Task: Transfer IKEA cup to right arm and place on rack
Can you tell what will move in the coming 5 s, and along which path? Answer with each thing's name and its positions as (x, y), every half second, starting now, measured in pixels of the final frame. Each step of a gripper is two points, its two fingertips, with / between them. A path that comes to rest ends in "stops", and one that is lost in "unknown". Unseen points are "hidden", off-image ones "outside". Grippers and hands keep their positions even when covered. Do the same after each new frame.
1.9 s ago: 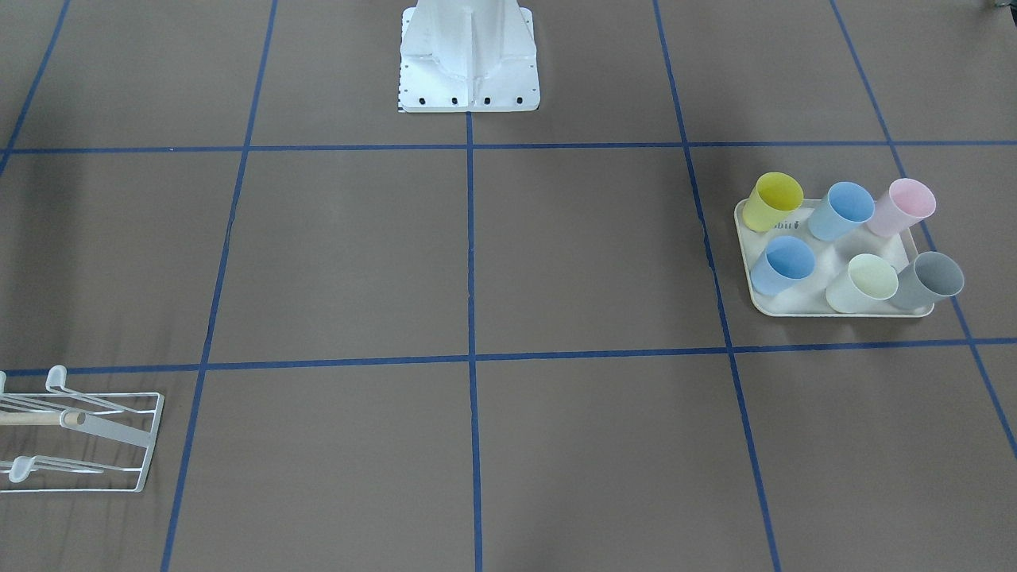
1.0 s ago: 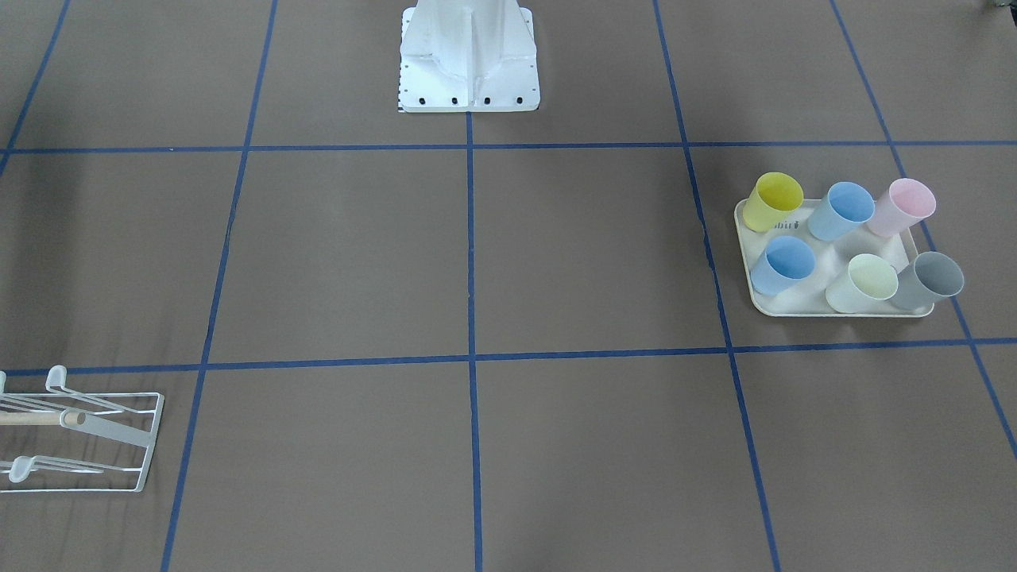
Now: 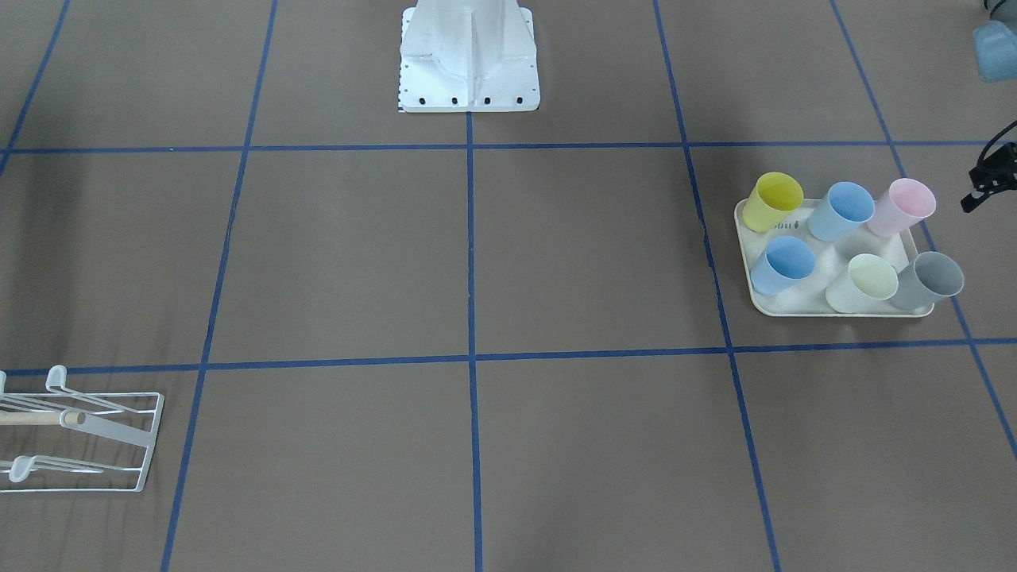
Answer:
pink plastic cup: (901, 207) (901, 207) (901, 207) (901, 207) (901, 207) (925, 206) (958, 204) (943, 205) (837, 202) (682, 185) (594, 176)
robot's left gripper: outside/(967, 208) (994, 218)/(939, 208) (970, 214)/(919, 204) (954, 210)/(906, 199) (926, 209)/(920, 208) (938, 200)/(937, 199) (1006, 187)/(1004, 187) (992, 205)/(990, 205) (863, 204)/(861, 204) (701, 186)/(700, 186) (598, 175)/(598, 175)
robot's right gripper: outside outside outside outside outside outside outside (6, 220)/outside (154, 249)/(102, 254) (327, 242)/(287, 231) (388, 229)/(384, 206)

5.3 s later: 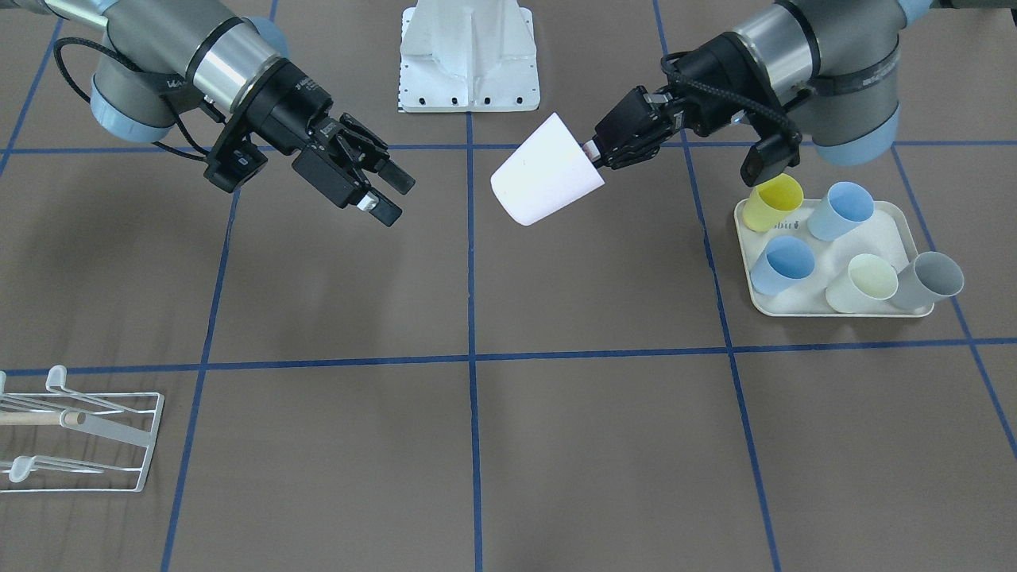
pink plastic cup: (545, 172) (509, 162) (473, 152) (457, 148) (449, 145) (445, 145) (441, 146) (370, 183) (299, 219) (208, 262) (109, 308)
robot's left gripper: (566, 173)/(565, 172) (519, 165)/(519, 164) (492, 154)/(492, 153) (477, 150)/(477, 149) (471, 147)/(471, 147) (469, 147)/(468, 146) (466, 150)/(466, 149) (483, 155)/(466, 134) (498, 160)/(479, 135) (514, 176)/(493, 147) (516, 178)/(494, 147)
robot's right gripper: (395, 219)/(406, 192) (411, 196)/(433, 170) (413, 193)/(438, 167) (413, 194)/(437, 168) (413, 193)/(437, 167) (415, 189)/(438, 164) (422, 189)/(439, 170) (418, 187)/(433, 171) (298, 240)/(306, 236) (155, 305)/(140, 312) (79, 336)/(37, 344)

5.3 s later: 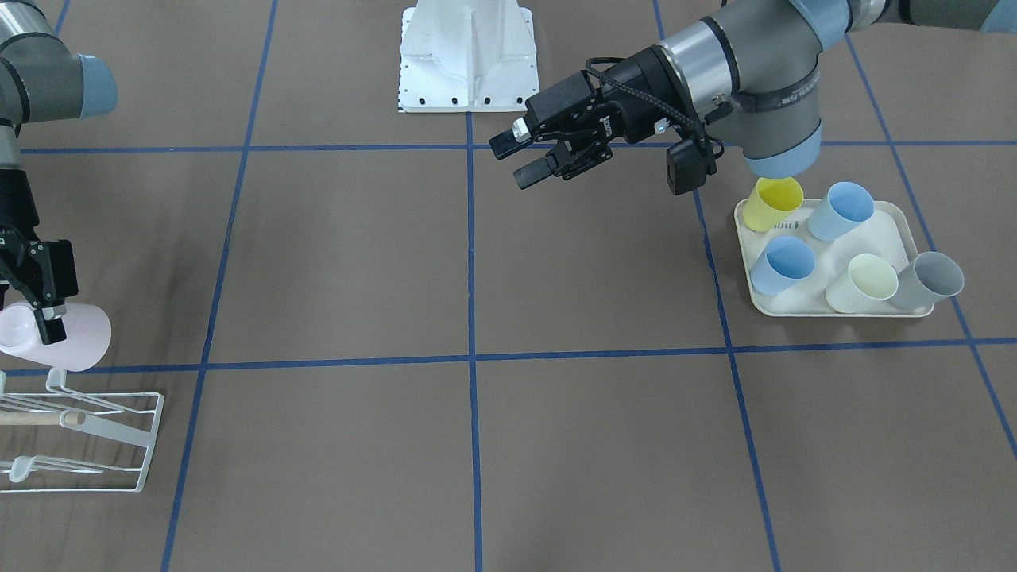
pink plastic cup: (54, 334) (37, 341) (35, 359) (48, 366) (60, 373) (73, 380) stops
robot's left gripper: (517, 180)/(495, 151) (517, 182)/(496, 153) (517, 182)/(496, 152) (517, 181)/(496, 152) (517, 180)/(495, 150) (536, 190)/(516, 160) (658, 251)/(629, 220) (855, 300)/(801, 274) (1004, 323)/(939, 302) outside/(985, 284) outside/(971, 273)
robot's right gripper: (52, 342)/(4, 348) (28, 347)/outside (27, 359)/outside (29, 363)/outside (34, 374)/outside (54, 363)/outside (83, 301)/(14, 314) (68, 251)/(7, 267) (51, 237)/outside (41, 239)/outside (38, 241)/outside

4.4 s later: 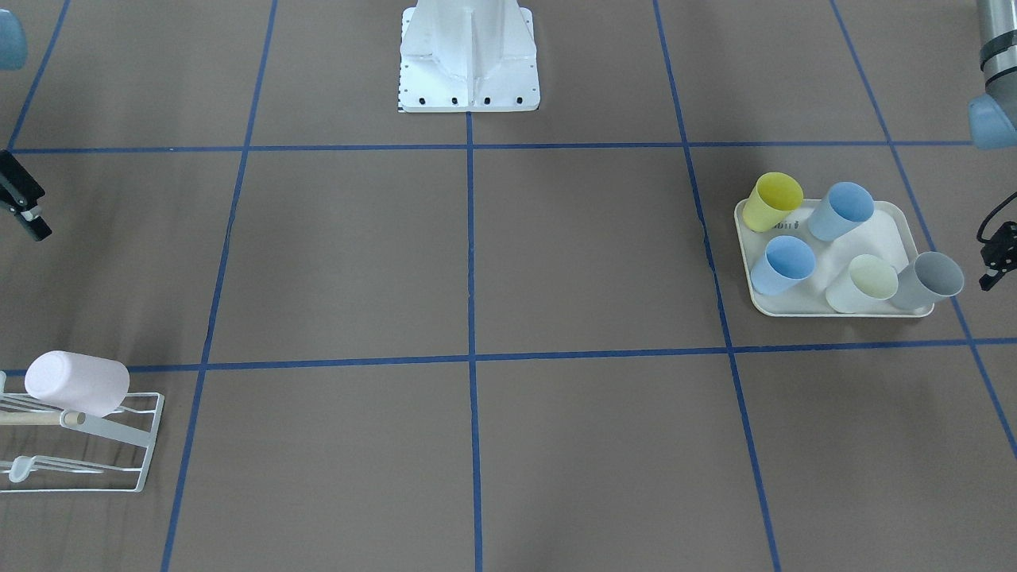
grey plastic cup: (928, 281) (928, 281) (928, 281) (928, 280) (925, 275) (935, 264) (901, 240) (722, 197) (563, 150) (464, 119) (420, 112)
robot's left gripper: outside/(983, 287) outside/(975, 275) (983, 275)/(942, 267) (969, 275)/(937, 269) (951, 273)/(950, 273) (965, 267)/(964, 267) (973, 236)/(972, 236) (784, 193)/(783, 192) (573, 142)/(573, 141) (490, 113)/(489, 112) (444, 114)/(444, 113)
robot's right gripper: (43, 238)/outside (38, 241)/outside (38, 241)/outside (38, 242)/outside (41, 241)/outside (59, 238)/(10, 250) (96, 241)/(53, 255) (144, 240)/(114, 253) (226, 200)/(217, 217) (293, 149)/(303, 161) (328, 140)/(352, 141)

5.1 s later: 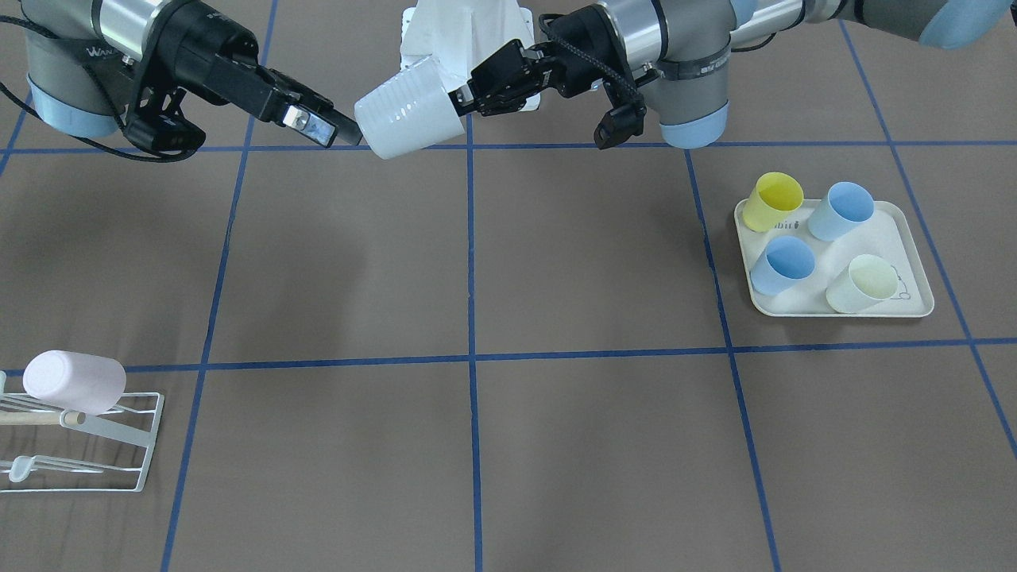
grey plastic cup: (408, 110) (394, 113) (380, 116) (364, 128) (303, 162) (133, 252) hidden hidden hidden hidden (0, 365)
robot's left gripper: (437, 112)/(437, 112) (422, 113)/(422, 112) (408, 119)/(408, 118) (410, 124)/(407, 118) (434, 137)/(422, 109) (458, 182)/(434, 152) (465, 194)/(437, 166) (465, 197)/(437, 170) stops
robot's right gripper: (335, 140)/(359, 140) (345, 141)/(369, 141) (348, 139)/(371, 138) (357, 142)/(373, 141) (296, 177)/(311, 180) (124, 252)/(119, 265) outside outside outside outside outside

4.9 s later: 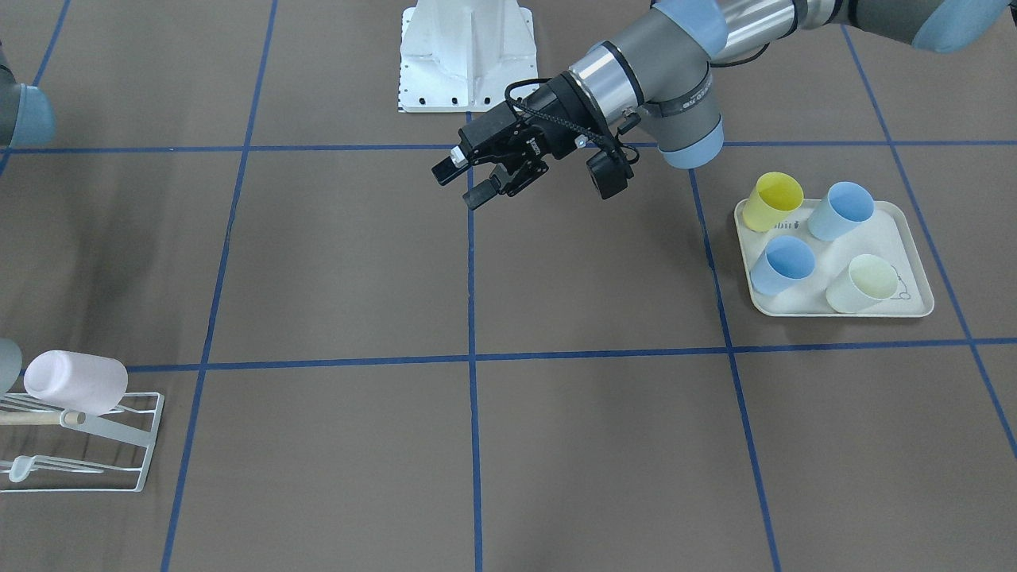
robot's left gripper: (466, 203)/(438, 178) (466, 202)/(438, 177) (465, 199)/(438, 173) (466, 200)/(438, 174) (482, 211)/(455, 184) (486, 213)/(457, 187) (526, 222)/(489, 196) (534, 220)/(494, 194) (533, 214)/(493, 187) stops
robot's right gripper: outside outside outside (2, 360)/outside (7, 359)/outside (8, 354)/outside (7, 341)/outside (9, 334)/outside (11, 331)/outside (21, 339)/outside (35, 341)/outside

